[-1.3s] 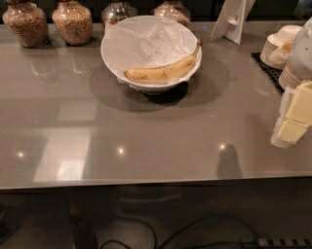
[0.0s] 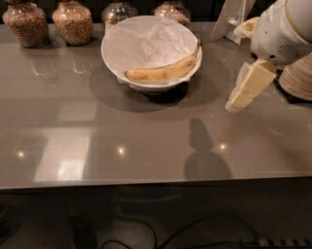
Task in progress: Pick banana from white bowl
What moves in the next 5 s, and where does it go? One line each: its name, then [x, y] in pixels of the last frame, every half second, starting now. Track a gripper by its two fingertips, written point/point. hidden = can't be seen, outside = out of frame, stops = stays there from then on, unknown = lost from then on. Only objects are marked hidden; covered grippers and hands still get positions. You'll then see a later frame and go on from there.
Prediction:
robot gripper: [233, 108]/[235, 33] [197, 71]/[204, 8] [182, 58]/[189, 0] [175, 58]/[177, 3] [164, 57]/[157, 12] [162, 62]/[157, 27] [161, 68]/[157, 43] [163, 75]/[159, 51] [166, 80]/[161, 55] [167, 82]/[163, 60] [166, 81]/[163, 65]

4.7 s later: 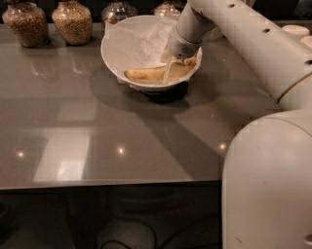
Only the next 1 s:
yellow banana: [166, 71] [165, 69] [162, 65]
robot gripper: [168, 83]/[163, 61] [166, 79]/[162, 63] [166, 74]/[160, 59]

